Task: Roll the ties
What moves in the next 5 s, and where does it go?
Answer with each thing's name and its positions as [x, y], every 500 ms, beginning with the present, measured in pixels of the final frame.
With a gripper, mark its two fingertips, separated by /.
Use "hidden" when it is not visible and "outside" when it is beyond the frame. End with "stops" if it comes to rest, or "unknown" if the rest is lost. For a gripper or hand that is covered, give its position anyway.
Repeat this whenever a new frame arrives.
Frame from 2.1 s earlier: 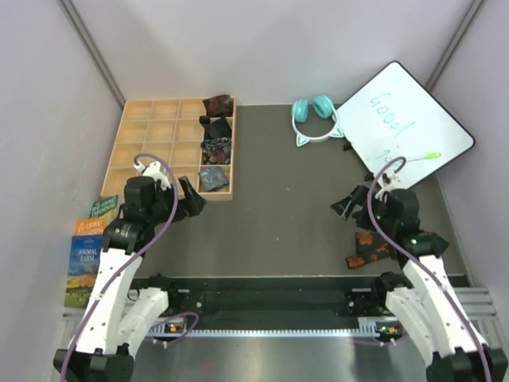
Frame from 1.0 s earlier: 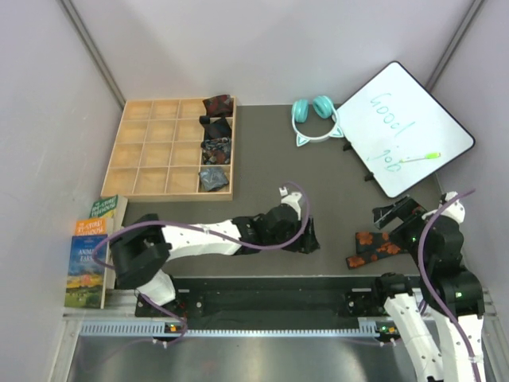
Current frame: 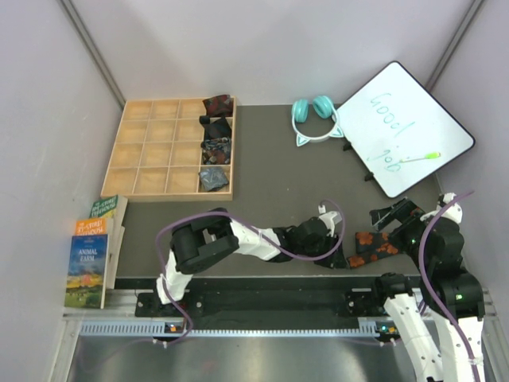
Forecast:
dark tie with orange flowers: [394, 246] [394, 246] [394, 246] [393, 246] [383, 241] [354, 241] [343, 242] stops
robot's left gripper: [342, 265]/[349, 267] [347, 262]/[354, 264] [346, 261]/[355, 263] [352, 263]/[352, 263] [308, 225]/[308, 225] [234, 227]/[234, 227] [212, 238]/[212, 238] [207, 239]/[207, 239] [209, 234]/[209, 234] [209, 233]/[209, 233] [212, 229]/[212, 229]
robot's right gripper: [372, 211]/[395, 227] [372, 211]/[394, 227] [369, 213]/[391, 229] [367, 215]/[389, 231] [361, 215]/[382, 231] [350, 213]/[370, 231] [329, 217]/[346, 230] [274, 238]/[274, 238] [234, 231]/[234, 231] [228, 232]/[228, 232] [226, 232]/[226, 232]

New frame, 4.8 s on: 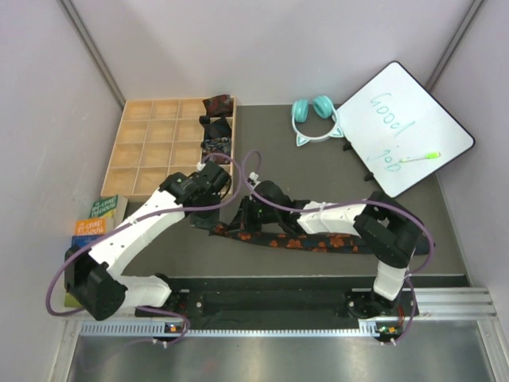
robot's left gripper: [211, 228]/[211, 228] [213, 229]/[213, 229] [219, 230]/[219, 230] [223, 229]/[223, 229] [225, 230]/[225, 230] [232, 233]/[232, 233] [236, 234]/[237, 234] [238, 224]/[252, 226] [209, 213]/[223, 214] [189, 213]/[198, 212] [189, 211]/[199, 209]
robot's right gripper: [226, 231]/[226, 231] [226, 234]/[226, 234] [226, 234]/[226, 234] [226, 232]/[226, 232] [250, 238]/[250, 238] [298, 241]/[298, 241] [306, 246]/[306, 246] [304, 245]/[304, 245] [286, 236]/[286, 236] [232, 224]/[232, 224] [224, 226]/[224, 226]

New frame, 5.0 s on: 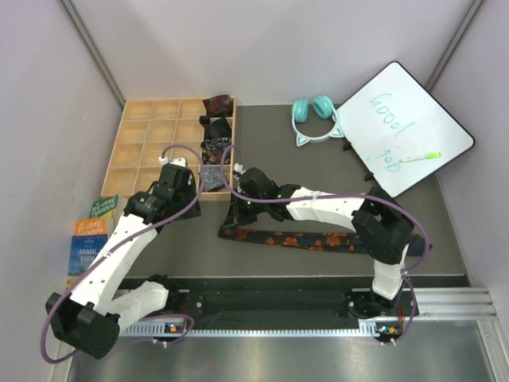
dark tie with orange flowers: [340, 242] [340, 242] [340, 242] [340, 242] [340, 242] [340, 242] [340, 242] [335, 243] [330, 242] stops
robot's left gripper: [189, 211]/[198, 209] [192, 213]/[201, 211] [199, 212]/[208, 210] [211, 220]/[220, 217] [217, 227]/[225, 224] [220, 234]/[228, 231] [225, 233]/[226, 232] [215, 224]/[217, 223] [213, 221]/[214, 221] [222, 223]/[223, 223] [237, 226]/[238, 226]
robot's right gripper: [224, 226]/[224, 226] [228, 227]/[228, 227] [235, 232]/[235, 232] [240, 233]/[240, 233] [240, 234]/[240, 234] [239, 234]/[239, 234] [237, 234]/[237, 234] [250, 235]/[250, 235] [286, 237]/[286, 237] [308, 241]/[308, 241] [312, 239]/[312, 239]

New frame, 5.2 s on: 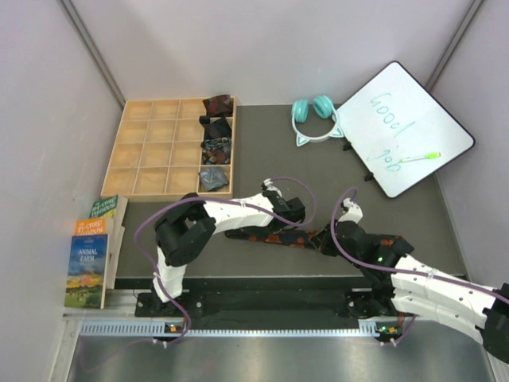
robot's left gripper: [241, 228]/[242, 228] [242, 229]/[254, 233] [233, 210]/[253, 214] [197, 218]/[217, 218] [200, 220]/[218, 219] [206, 225]/[223, 224] [215, 228]/[230, 226] [226, 232]/[240, 229] [234, 233]/[238, 232] [229, 230]/[231, 230] [220, 223]/[223, 223]
robot's right gripper: [312, 238]/[312, 238] [312, 238]/[312, 238] [305, 236]/[305, 236] [251, 217]/[251, 217] [237, 224]/[237, 224] [244, 232]/[244, 232] [248, 234]/[248, 234] [249, 234]/[249, 234] [249, 234]/[249, 234] [257, 229]/[257, 229] [294, 227]/[294, 227]

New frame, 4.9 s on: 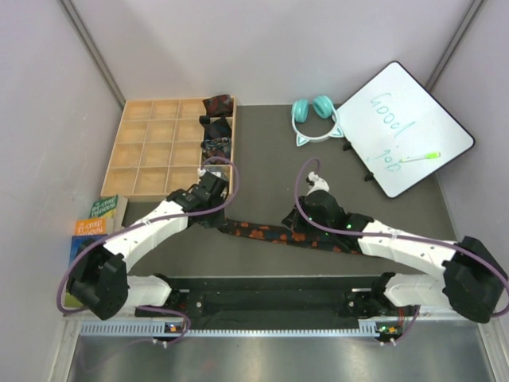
robot's left gripper: [220, 225]/[222, 225] [222, 222]/[225, 222] [225, 219]/[228, 220] [234, 222]/[236, 223] [244, 227]/[246, 228] [248, 228]/[254, 232] [250, 226]/[265, 232] [242, 221]/[264, 225] [207, 226]/[226, 221] [215, 226]/[231, 220] [221, 227]/[237, 221]
robot's right gripper: [283, 221]/[283, 221] [305, 235]/[305, 235] [310, 232]/[310, 232] [314, 230]/[314, 230] [314, 231]/[314, 231] [314, 231]/[314, 231] [314, 233]/[314, 233] [300, 224]/[300, 224] [254, 217]/[254, 217] [247, 222]/[247, 222] [251, 227]/[251, 227]

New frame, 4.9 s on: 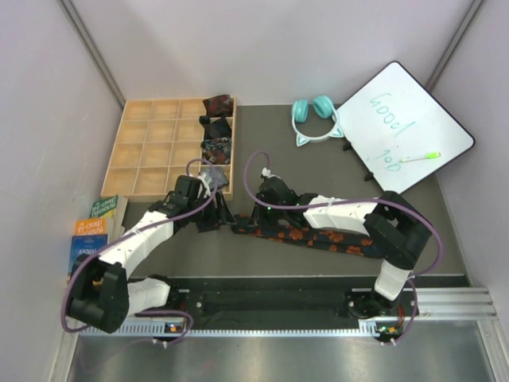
robot's left gripper: [220, 227]/[235, 222] [226, 225]/[240, 220] [232, 227]/[243, 223] [239, 227]/[242, 225] [240, 224]/[243, 224] [232, 221]/[236, 221] [235, 221]/[239, 222] [238, 221]/[242, 222] [249, 222]/[252, 223] [258, 226]/[261, 227] [265, 229]/[268, 231]
robot's right gripper: [248, 224]/[248, 224] [254, 228]/[254, 228] [254, 228]/[254, 228] [255, 228]/[255, 228] [259, 226]/[259, 226] [299, 223]/[299, 223] [299, 228]/[317, 229] [301, 223]/[320, 226] [325, 213]/[338, 221] stops

